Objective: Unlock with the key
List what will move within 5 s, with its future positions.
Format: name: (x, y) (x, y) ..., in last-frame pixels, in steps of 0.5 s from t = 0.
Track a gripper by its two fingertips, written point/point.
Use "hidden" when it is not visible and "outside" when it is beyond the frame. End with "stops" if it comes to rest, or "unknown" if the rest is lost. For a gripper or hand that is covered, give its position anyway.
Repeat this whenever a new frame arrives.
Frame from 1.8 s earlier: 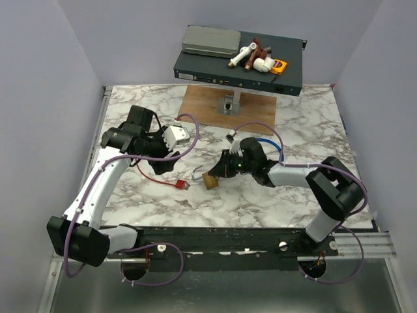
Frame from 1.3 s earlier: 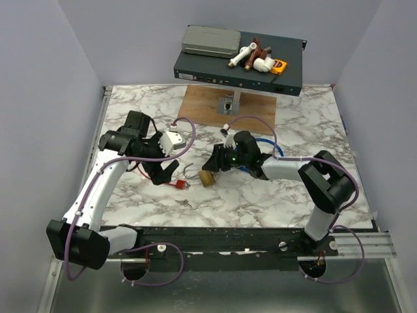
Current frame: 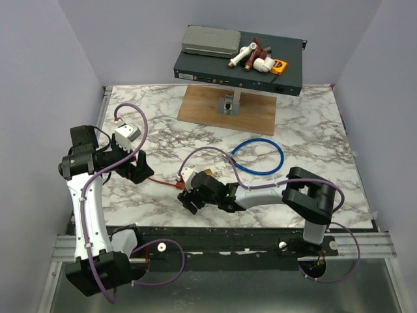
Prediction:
small keys on a ring: (184, 203) (184, 203) (184, 203) (186, 195) (187, 186) (185, 184) (185, 183) (182, 184) (185, 186) (187, 187) (188, 189)
robot's left gripper: (136, 158)/(154, 171) (137, 162)/(154, 175) (141, 164)/(157, 180) (156, 174)/(167, 192) (172, 180)/(177, 197) (180, 179)/(185, 193) (183, 184)/(183, 184) (180, 182)/(180, 182) (183, 187)/(183, 188) (185, 189)/(185, 190) (185, 192)/(185, 192)
robot's right gripper: (183, 205)/(192, 191) (183, 205)/(188, 198) (185, 201)/(185, 201) (185, 191)/(185, 190) (188, 180)/(188, 180) (186, 178)/(186, 178) (186, 177)/(187, 177) (185, 180)/(191, 173) (198, 180)/(204, 167) (189, 191)/(193, 177) (186, 184)/(186, 183)

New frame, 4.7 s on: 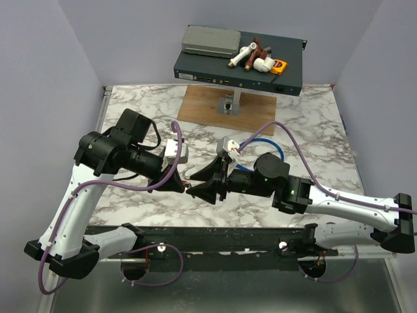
small keys on a ring: (187, 188) (188, 190) (189, 191) (203, 190) (234, 181) (260, 173) (268, 166) (272, 164) (266, 161) (262, 160) (259, 160)
blue cable lock: (256, 156) (256, 156) (256, 156) (256, 156) (256, 156) (256, 156) (256, 156) (255, 158) (251, 166) (247, 175) (246, 175)
robot's left gripper: (185, 190)/(185, 191) (185, 192)/(184, 193) (185, 192)/(185, 192) (185, 191)/(185, 192) (187, 170)/(187, 193) (211, 156)/(222, 170) (238, 154)/(254, 166) (255, 161)/(268, 172) (247, 183)/(250, 188) (231, 173)/(242, 187) (217, 174)/(232, 182)
robot's right gripper: (186, 190)/(189, 178) (186, 184)/(186, 184) (186, 187)/(186, 185) (187, 185)/(187, 185) (211, 178)/(211, 178) (263, 166)/(263, 166) (269, 159)/(269, 159) (273, 158)/(273, 158) (267, 156)/(267, 156) (262, 155)/(262, 155) (258, 155)/(258, 155)

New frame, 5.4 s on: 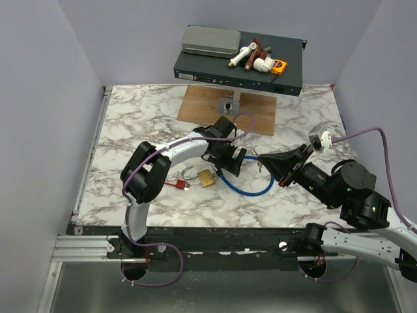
blue cable lock: (245, 175) (244, 175) (244, 175) (246, 184) (240, 188) (242, 190) (246, 192) (251, 194) (246, 200) stops
robot's left gripper: (222, 167)/(237, 175) (233, 169)/(246, 182) (244, 178)/(246, 180) (243, 196)/(243, 196) (219, 183)/(223, 189) (216, 171)/(225, 179) (215, 169)/(225, 177) (231, 174)/(236, 179) (235, 177)/(238, 181) (227, 178)/(233, 186) (231, 179)/(234, 184)

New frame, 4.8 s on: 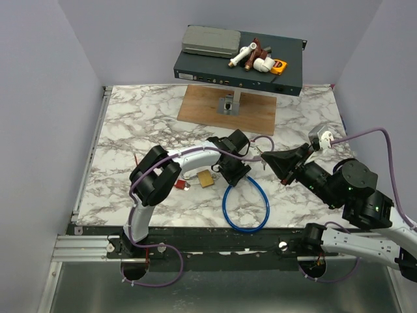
small keys on a ring: (262, 158) (262, 155) (263, 153) (264, 149) (267, 136) (265, 128) (244, 137) (224, 155) (217, 161) (209, 164) (203, 164)
blue cable lock: (246, 200) (238, 200) (231, 200) (225, 199) (224, 194) (206, 187) (175, 187) (166, 182) (166, 170) (167, 162) (167, 161)
robot's left gripper: (230, 179)/(235, 186) (230, 179)/(231, 180) (229, 173)/(231, 181) (229, 176)/(230, 180) (228, 181)/(228, 182) (207, 159)/(207, 160) (166, 171)/(167, 172) (161, 160)/(162, 161) (164, 148)/(164, 149) (166, 145)/(166, 146) (167, 145)/(167, 146)
robot's right gripper: (262, 152)/(262, 152) (261, 149)/(261, 149) (263, 147)/(263, 146) (265, 145)/(265, 145) (266, 137)/(266, 137) (276, 119)/(276, 119) (235, 129)/(235, 128) (217, 157)/(217, 156) (212, 161)/(213, 161) (206, 161)/(206, 161) (199, 161)/(200, 160)

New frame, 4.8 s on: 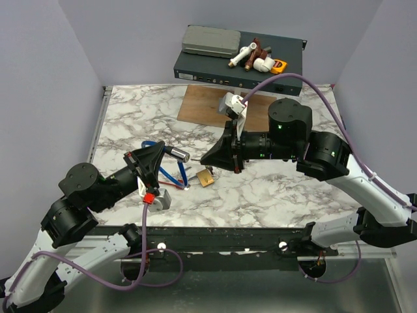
small keys on a ring: (204, 164) (202, 163) (201, 162) (201, 162) (199, 160) (197, 159) (195, 157) (192, 156) (199, 157) (199, 137) (199, 131)
blue cable lock: (167, 161) (167, 161) (167, 160) (166, 160) (163, 158) (162, 157) (162, 156) (162, 157) (169, 164) (176, 151) (177, 147)
robot's left gripper: (166, 144)/(166, 145) (167, 145)/(167, 146) (166, 145)/(167, 145) (166, 145)/(167, 145) (165, 142)/(165, 143) (164, 141)/(164, 142) (165, 141)/(165, 142) (165, 142)/(165, 143) (170, 146)/(171, 147) (168, 131)/(168, 132) (167, 126)/(168, 127)
robot's right gripper: (201, 161)/(201, 160) (199, 159)/(199, 159) (198, 158)/(198, 158) (198, 158)/(198, 158) (196, 155)/(196, 154) (193, 154)/(193, 154) (191, 151)/(191, 151) (186, 152)/(189, 147) (196, 162)/(208, 138) (215, 175)/(226, 151) (193, 169)/(202, 152)

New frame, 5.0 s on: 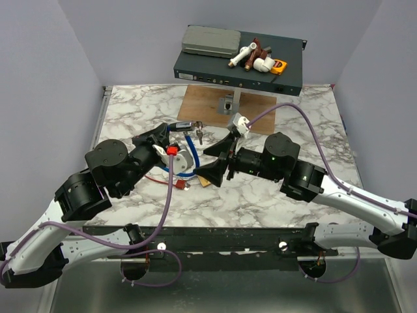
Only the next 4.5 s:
small keys on a ring: (199, 131) (199, 130) (204, 135) (204, 142) (204, 147) (206, 151) (207, 156) (200, 171) (197, 183) (196, 181)
blue cable lock: (177, 147) (177, 151) (184, 155) (186, 163) (186, 168) (185, 170) (183, 173) (174, 180) (165, 183) (162, 183)
robot's left gripper: (167, 126)/(168, 127) (167, 130)/(168, 131) (161, 126)/(174, 154) (165, 130)/(176, 163) (177, 151)/(180, 180) (180, 151)/(182, 171) (180, 160)/(181, 163) (175, 171)/(175, 173) (167, 172)/(166, 174) (165, 173)/(165, 175)
robot's right gripper: (194, 169)/(203, 152) (190, 157)/(193, 152) (197, 160)/(197, 159) (204, 170)/(204, 169) (204, 173)/(204, 172) (207, 175)/(207, 174) (207, 179)/(208, 168) (224, 162)/(227, 146) (212, 169)/(215, 156) (203, 179)/(205, 169)

